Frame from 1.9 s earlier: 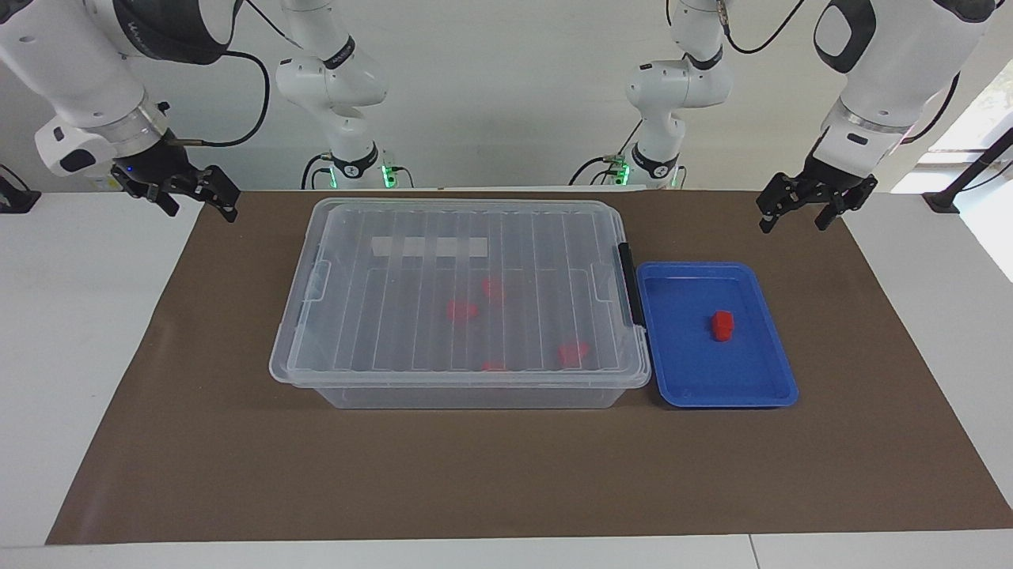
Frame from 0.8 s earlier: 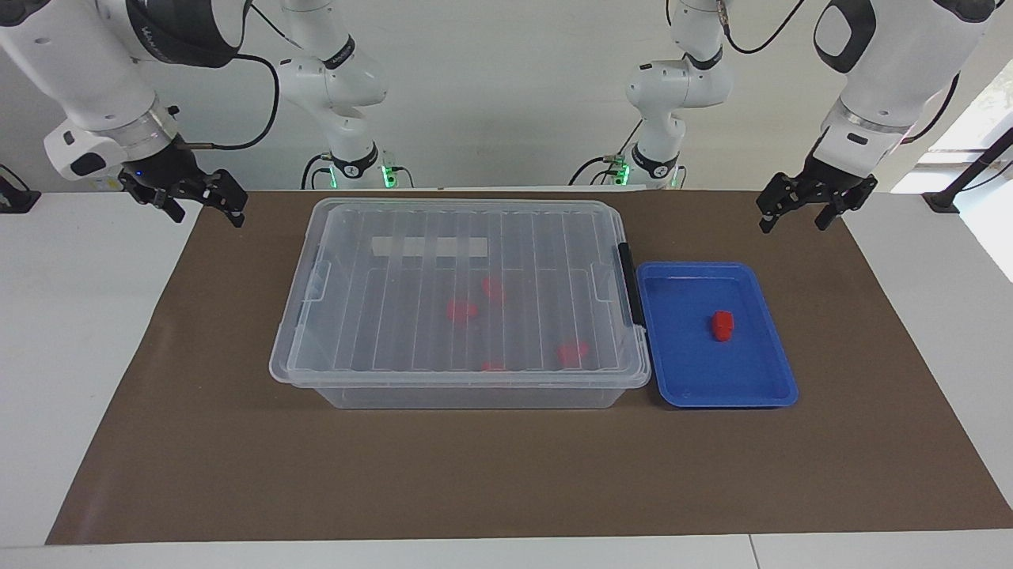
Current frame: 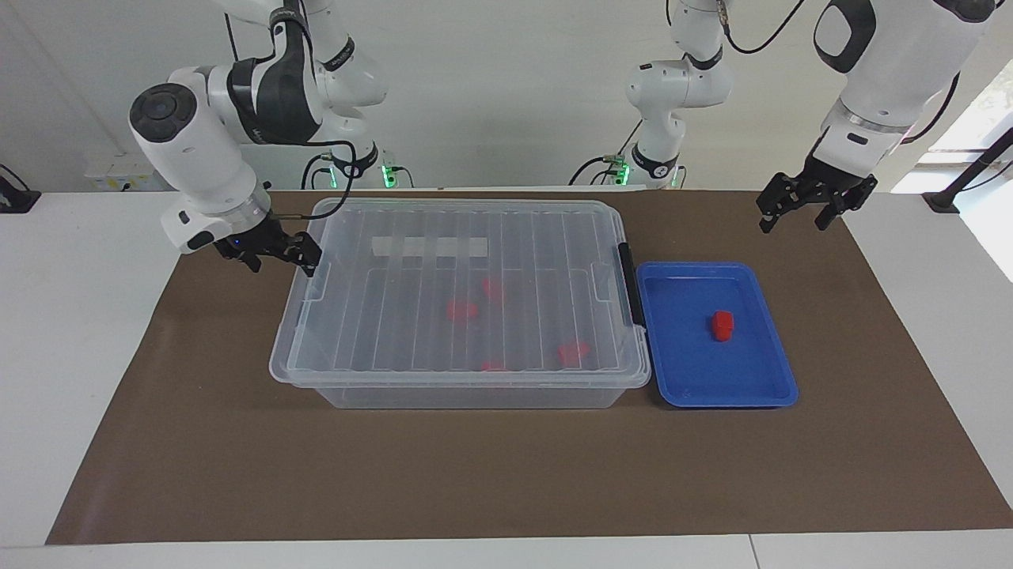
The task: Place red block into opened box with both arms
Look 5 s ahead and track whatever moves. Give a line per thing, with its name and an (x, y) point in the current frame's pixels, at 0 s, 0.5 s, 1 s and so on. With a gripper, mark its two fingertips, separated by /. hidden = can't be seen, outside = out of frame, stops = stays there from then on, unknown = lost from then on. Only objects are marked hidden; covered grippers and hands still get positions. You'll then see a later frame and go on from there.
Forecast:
clear plastic lid: (461, 291) (461, 291) (461, 291) (451, 291) (415, 291) (372, 288) (344, 285) (327, 284) stops
red block: (722, 326) (722, 326) (722, 326) (722, 326) (722, 326) (722, 326) (722, 326) (722, 326) (723, 325) (729, 318) (704, 280)
robot's left gripper: (770, 228)/(822, 224) (770, 228)/(822, 224) (770, 228)/(822, 224) (770, 228)/(822, 224) (764, 248)/(814, 245) (737, 282)/(783, 279) (715, 309)/(758, 308) (708, 319)/(742, 320) (711, 321)/(736, 322) (726, 316)/(741, 316) (730, 266)/(748, 265)
robot's right gripper: (259, 267)/(309, 272) (264, 270)/(313, 275) (266, 270)/(314, 275) (253, 270)/(301, 273) (217, 276)/(266, 276) (174, 276)/(224, 273) (149, 273)/(200, 267) (131, 270)/(183, 264) (128, 270)/(180, 263) (132, 269)/(186, 261) (173, 262)/(231, 259)

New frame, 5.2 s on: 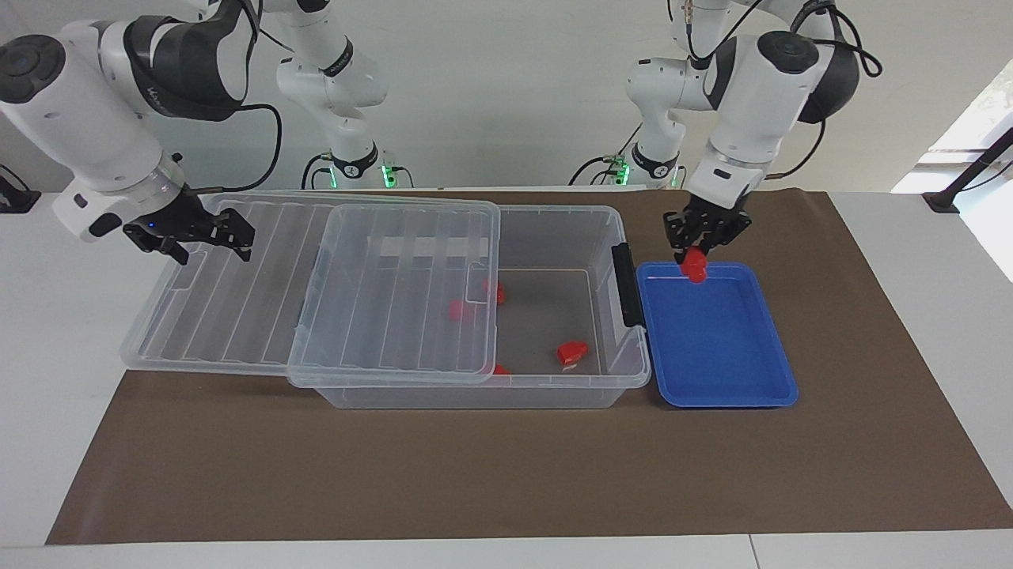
red block: (693, 264) (604, 267) (568, 284) (561, 300) (555, 312) stops
robot's left gripper: (685, 261)/(703, 260) (591, 266)/(607, 263) (556, 284)/(570, 280) (550, 300)/(564, 296) (544, 314)/(557, 309) (537, 308)/(571, 297) (559, 269)/(600, 258) (651, 276)/(698, 272) (738, 269)/(787, 264) (774, 246)/(824, 240) (777, 243)/(827, 238)
robot's right gripper: (186, 258)/(244, 255) (188, 239)/(247, 239) (194, 226)/(252, 226) (194, 228)/(252, 229) (193, 229)/(251, 230) (189, 229)/(247, 230) (158, 229)/(208, 230) (132, 245)/(136, 245) (140, 264)/(140, 264) (152, 269)/(153, 269) (173, 276)/(173, 276)

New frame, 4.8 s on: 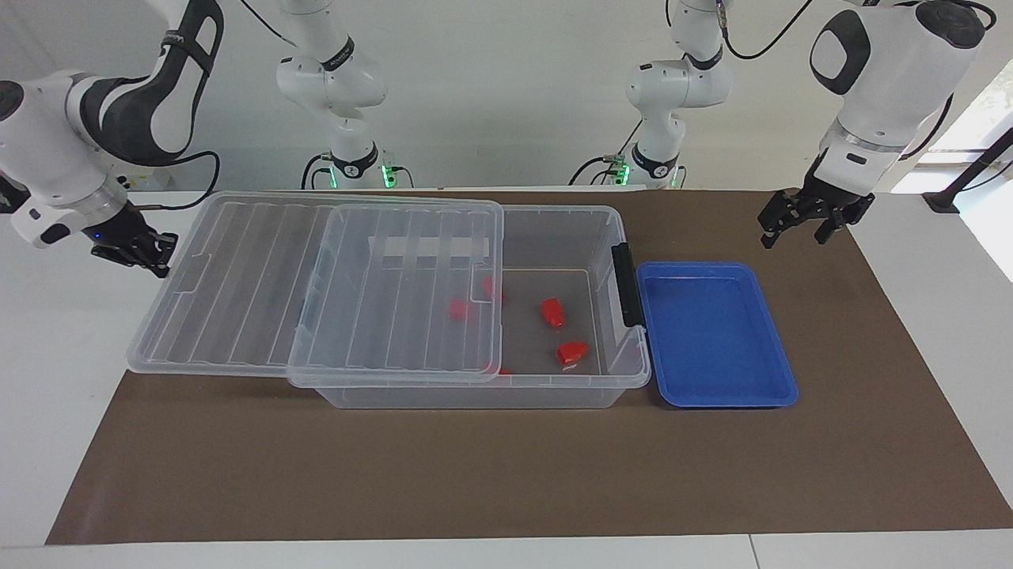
clear plastic lid: (328, 286) (352, 289) (378, 291) (402, 291) (422, 291) (443, 291) (451, 291) (458, 291) stops
robot's right gripper: (163, 273)/(163, 273) (185, 279)/(185, 279) (208, 285)/(208, 285) (235, 288)/(236, 288) (255, 291)/(256, 291) (274, 291)/(274, 292) (282, 291)/(282, 292) (288, 292)/(288, 292) (292, 291)/(292, 291) (256, 263)/(261, 263) (197, 224)/(244, 230)

